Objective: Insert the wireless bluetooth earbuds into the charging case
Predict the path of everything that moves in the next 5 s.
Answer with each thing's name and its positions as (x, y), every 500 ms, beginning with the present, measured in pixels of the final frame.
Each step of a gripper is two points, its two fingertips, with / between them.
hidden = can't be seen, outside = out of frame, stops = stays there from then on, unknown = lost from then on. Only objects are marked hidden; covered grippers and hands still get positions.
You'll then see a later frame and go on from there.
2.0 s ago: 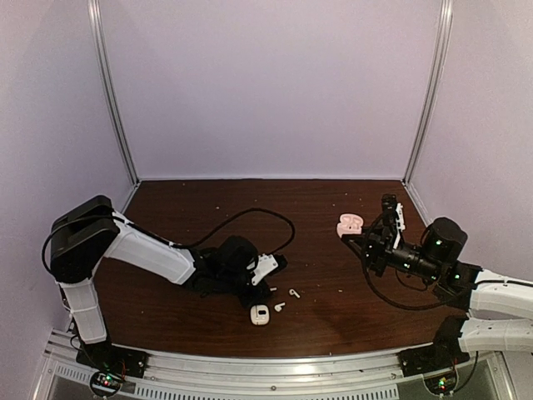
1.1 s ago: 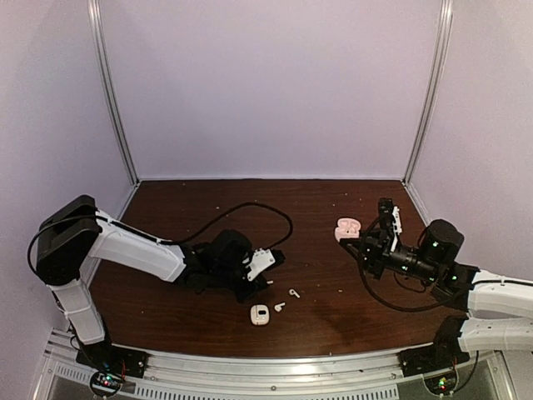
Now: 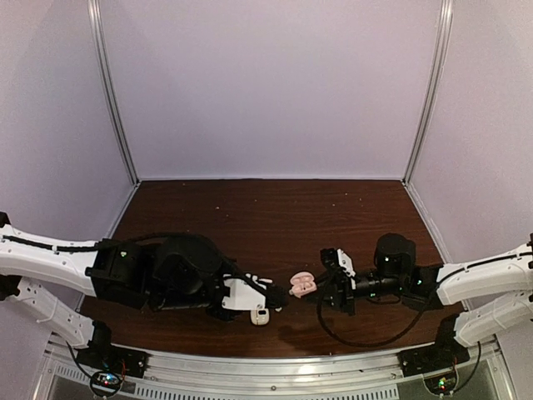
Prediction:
pink earbud: (265, 281) (254, 299) (243, 327) (231, 355) (228, 361) (228, 361) (228, 361) (229, 362) (231, 362) stops
robot's left gripper: (261, 283)/(261, 288) (260, 293)/(259, 297) (241, 279)/(244, 297) (228, 350)/(234, 361) (217, 348)/(226, 366) (220, 352)/(228, 369) (224, 354)/(232, 368) (230, 358)/(235, 369) (230, 360)/(235, 370) stops
robot's right gripper: (302, 298)/(302, 291) (288, 308)/(287, 301) (296, 298)/(295, 292) (303, 291)/(303, 286) stops

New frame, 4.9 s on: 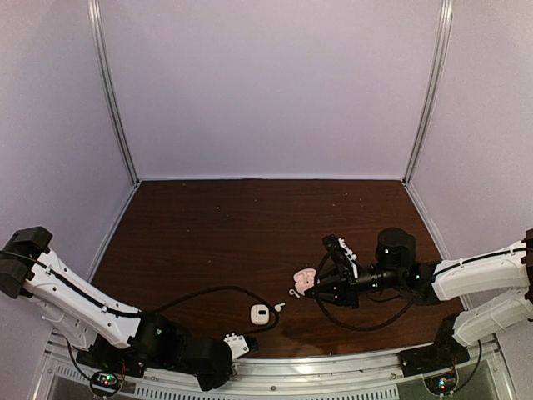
pink charging case: (306, 281) (306, 281) (306, 281) (306, 281) (300, 297) (289, 301) (282, 308) (281, 310) (280, 311) (279, 313) (278, 316)
pink earbud: (233, 366) (233, 366) hidden (227, 360) (244, 326) hidden hidden hidden hidden hidden hidden
robot's left gripper: (231, 364)/(235, 373) (231, 363)/(236, 373) (234, 362)/(238, 369) (227, 359)/(230, 363) (239, 326)/(241, 331) (254, 311)/(255, 317) (262, 312)/(262, 318) (264, 314)/(265, 319) (268, 314)/(268, 319) (271, 315)/(271, 321) (272, 317)/(271, 323)
robot's right gripper: (306, 293)/(305, 287) (306, 292)/(305, 287) (306, 293)/(305, 287) (306, 292)/(305, 287) (302, 308)/(301, 301) (291, 316)/(290, 308) (282, 323)/(281, 315) (282, 325)/(280, 316) (281, 326)/(280, 318) stops

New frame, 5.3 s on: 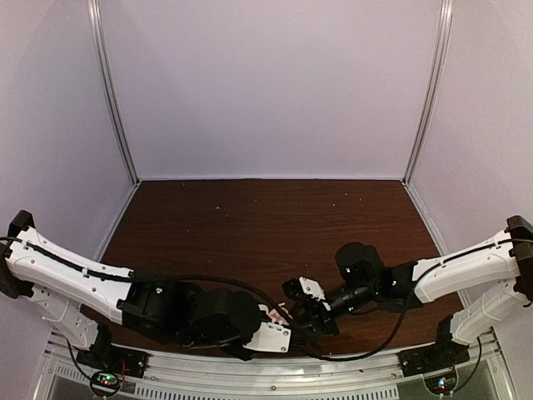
pink charging case: (277, 317) (279, 324) (280, 331) (279, 331) (288, 302) (297, 276) (294, 278) (294, 283) (294, 271) (297, 236) (301, 201)
pink earbud: hidden (272, 333) (272, 336) (272, 335) (282, 306) (292, 279) (290, 280) hidden hidden hidden hidden
robot's left gripper: (273, 322)/(272, 327) (274, 328)/(273, 333) (276, 331)/(272, 340) (273, 318)/(266, 341) (265, 304)/(261, 337) (246, 243)/(266, 292) (286, 268)/(295, 317) (297, 279)/(299, 317) (298, 276)/(301, 313) (253, 216)/(278, 257) (221, 211)/(255, 229)
robot's right gripper: (282, 334)/(280, 326) (283, 340)/(280, 333) (283, 346)/(280, 339) (282, 347)/(278, 340) (285, 329)/(281, 322) (295, 288)/(294, 279) (291, 291)/(290, 283) (291, 297)/(289, 290) (292, 295)/(290, 289) (294, 242)/(295, 239) (299, 206)/(303, 205)

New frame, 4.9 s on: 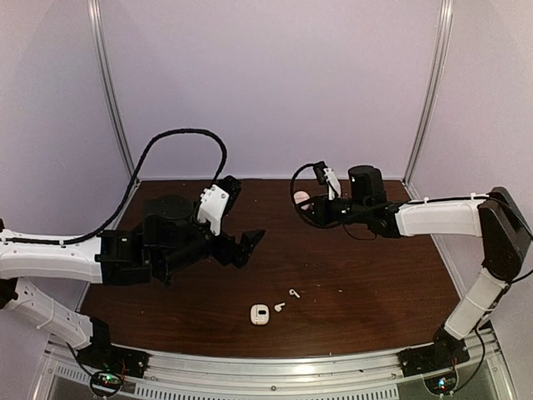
white charging case: (260, 314) (260, 314) (260, 314) (260, 314) (260, 314) hidden hidden hidden (252, 304) stops
robot's left gripper: (230, 208)/(263, 231) (210, 213)/(245, 225) (210, 217)/(245, 230) (213, 230)/(247, 244) (211, 273)/(236, 293) (238, 306)/(268, 325) (244, 314)/(272, 326) (237, 307)/(263, 316) (228, 307)/(252, 316) (237, 306)/(253, 316) (237, 303)/(253, 313)
robot's right gripper: (298, 207)/(302, 206) (298, 213)/(302, 213) (300, 211)/(306, 211) (308, 207)/(322, 207) (325, 179)/(348, 176) (359, 160)/(387, 157) (349, 174)/(374, 173) (347, 182)/(371, 185) (339, 190)/(360, 190) (330, 201)/(346, 200) (331, 218)/(343, 217)

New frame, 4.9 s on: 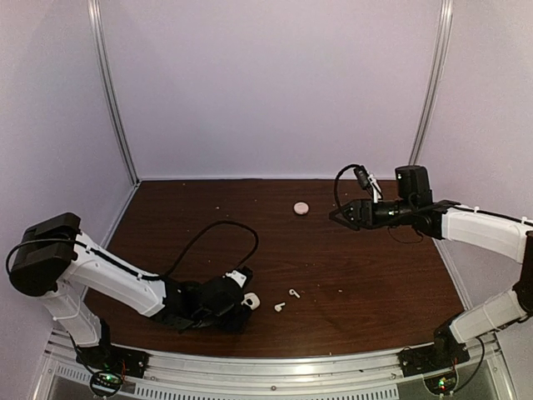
white charging case: (250, 301) (252, 301) (256, 303) (258, 304) (257, 305) (267, 279) (287, 270) (290, 268) (290, 266) (291, 263) (298, 262)
robot's left gripper: (236, 303)/(251, 312) (239, 296)/(256, 309) (245, 302)/(258, 316) (250, 299)/(263, 316) (254, 301)/(262, 313) (262, 273)/(272, 289) (281, 261)/(291, 279) (282, 257)/(293, 276) (281, 254)/(293, 276) (269, 250)/(285, 282) (283, 252)/(294, 277)
robot's right gripper: (331, 215)/(344, 215) (332, 218)/(343, 217) (332, 220)/(343, 219) (333, 226)/(343, 224) (333, 229)/(343, 227) (320, 254)/(324, 251) (294, 271)/(294, 267) (286, 271)/(286, 270) (285, 270)/(286, 269) (294, 267)/(294, 264) (299, 270)/(299, 264)

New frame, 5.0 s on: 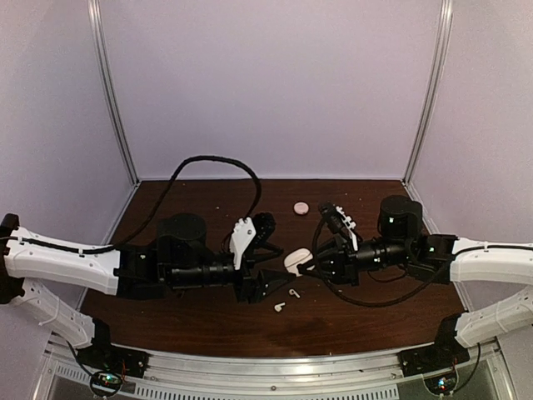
white charging case: (298, 262) (297, 271) (297, 269) (298, 268) (296, 272) (303, 272) (325, 263) (333, 260) stops
robot's left gripper: (283, 252)/(294, 277) (277, 244)/(288, 261) (292, 262)/(299, 283) (285, 257)/(292, 275) (279, 248)/(287, 263) (270, 243)/(279, 259) (270, 269)/(281, 283) (279, 285)/(287, 297) (282, 285)/(287, 298) (289, 289)/(291, 300) (294, 291)/(295, 299)
robot's right gripper: (299, 270)/(299, 264) (297, 280)/(298, 274) (296, 278)/(297, 272) (298, 277)/(298, 271) (297, 282)/(297, 274) (299, 286)/(298, 279) (326, 273)/(326, 266) (334, 270)/(334, 264) stops

